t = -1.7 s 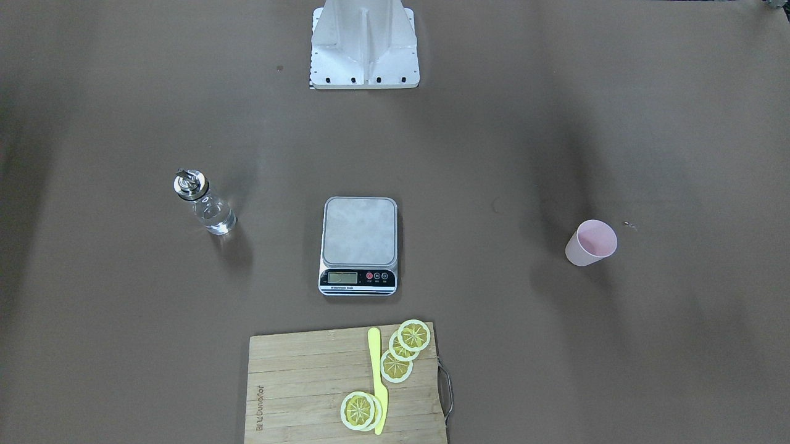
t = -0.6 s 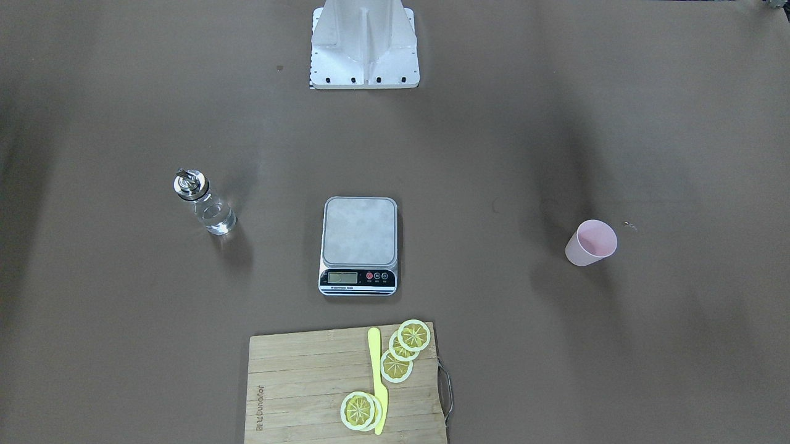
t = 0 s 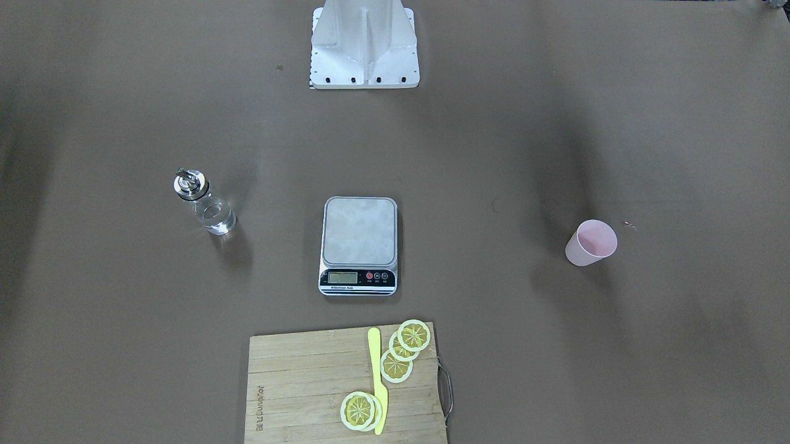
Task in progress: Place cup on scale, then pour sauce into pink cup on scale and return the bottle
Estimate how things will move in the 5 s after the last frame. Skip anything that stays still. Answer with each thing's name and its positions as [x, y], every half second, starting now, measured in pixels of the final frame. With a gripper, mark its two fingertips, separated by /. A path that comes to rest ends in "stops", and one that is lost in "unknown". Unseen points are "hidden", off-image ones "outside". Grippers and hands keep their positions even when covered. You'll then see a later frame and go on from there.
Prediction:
robot's left gripper: outside outside outside outside outside [738, 249]/[688, 252] [650, 243]/[607, 245] [637, 239]/[598, 241] [623, 237]/[592, 239] [612, 240]/[601, 241] [601, 239]/[600, 239]

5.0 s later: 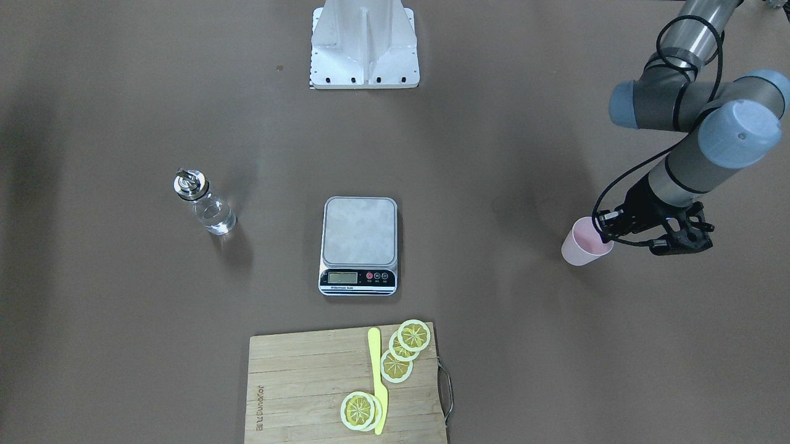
pink plastic cup: [586, 241] [508, 229] [445, 221] [414, 222] [383, 224] [360, 224] stops
robot's left gripper: [600, 238]/[599, 238] [550, 230]/[549, 230] [446, 209]/[445, 210] [390, 216]/[389, 216] [379, 216]/[377, 217] [403, 214]/[374, 221] [462, 214]/[415, 223] [496, 215]/[450, 222] [507, 218]/[461, 225] [513, 220]/[468, 226] [517, 223]/[471, 229]
robot's right gripper: outside outside outside outside outside outside [103, 104]/[35, 119] [158, 93]/[100, 107] [183, 103]/[128, 115] [183, 129]/[133, 141] [192, 148]/[145, 161]

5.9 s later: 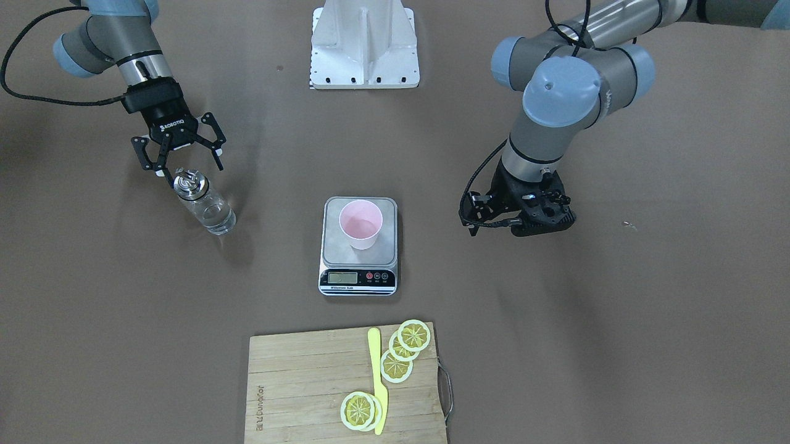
clear glass bottle with metal spout: [206, 205] [206, 205] [206, 205] [206, 205] [207, 205] [205, 209] [199, 217] [210, 221] [224, 219] [238, 213] [248, 215]
robot's left gripper: [519, 225]/[474, 231] [520, 226]/[475, 233] [521, 227]/[476, 235] [521, 228]/[477, 235] [522, 228]/[477, 236] [525, 230]/[480, 238] [550, 237]/[503, 243] [639, 251]/[586, 252] [694, 255]/[638, 251] [699, 256]/[643, 253] [700, 258]/[644, 255]
robot's right gripper: [219, 169]/[175, 184] [225, 181]/[183, 196] [221, 189]/[178, 204] [224, 195]/[182, 209] [224, 200]/[183, 213] [224, 207]/[190, 218] [220, 217]/[182, 228] [230, 226]/[191, 234] [248, 220]/[217, 221] [259, 215]/[237, 212] [264, 223]/[250, 216]

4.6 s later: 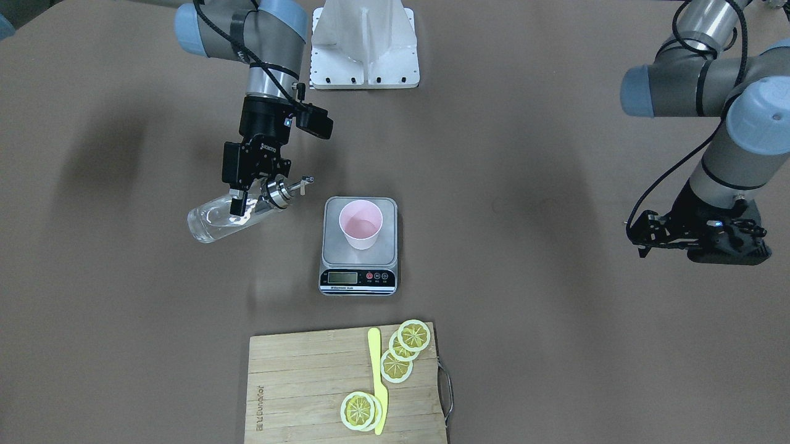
clear glass bottle with metal spout: [241, 212] [250, 216] [259, 221] [268, 228] [268, 234] [267, 241] [266, 247] [220, 252] [184, 259] [165, 271] [158, 276]
robot's left gripper: [699, 256]/[643, 254] [700, 258]/[645, 256] [701, 261]/[646, 259] [701, 272]/[648, 269] [701, 273]/[647, 271] [700, 274]/[646, 272] [699, 275]/[645, 272] [705, 276]/[650, 274] [712, 276]/[656, 274] stops
robot's right gripper: [259, 217]/[238, 213] [265, 223]/[252, 215] [274, 230]/[267, 221] [278, 239]/[275, 229] [279, 243]/[277, 231] [278, 248]/[268, 237] [281, 252]/[259, 247] [251, 250]/[213, 251] [195, 266]/[152, 272] [177, 277]/[137, 285] [174, 279]/[135, 287]

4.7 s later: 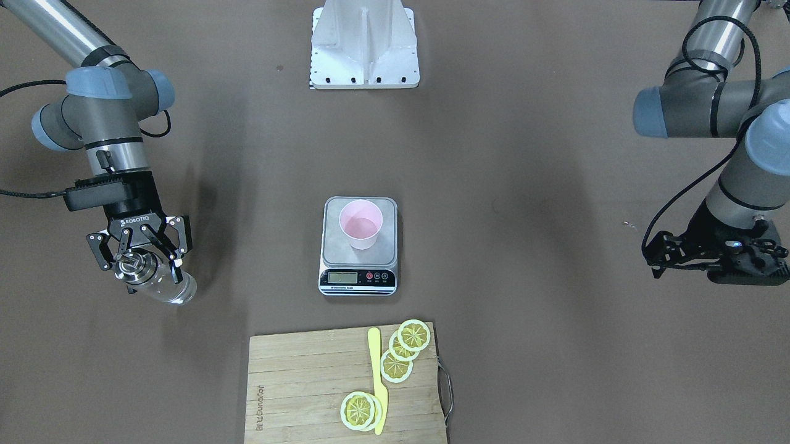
robot's left gripper: [712, 276]/[656, 274] [713, 276]/[657, 274] [713, 276]/[657, 274] [713, 276]/[657, 274] [713, 276]/[657, 274] [713, 276]/[657, 274] [718, 275]/[662, 273] [758, 274]/[699, 273] outside outside outside
robot's right gripper: [174, 278]/[135, 286] [176, 280]/[137, 288] [178, 280]/[140, 287] [180, 280]/[142, 288] [189, 273]/[135, 285] [173, 249]/[118, 262] [158, 210]/[103, 225] [67, 191]/[4, 204] outside outside outside

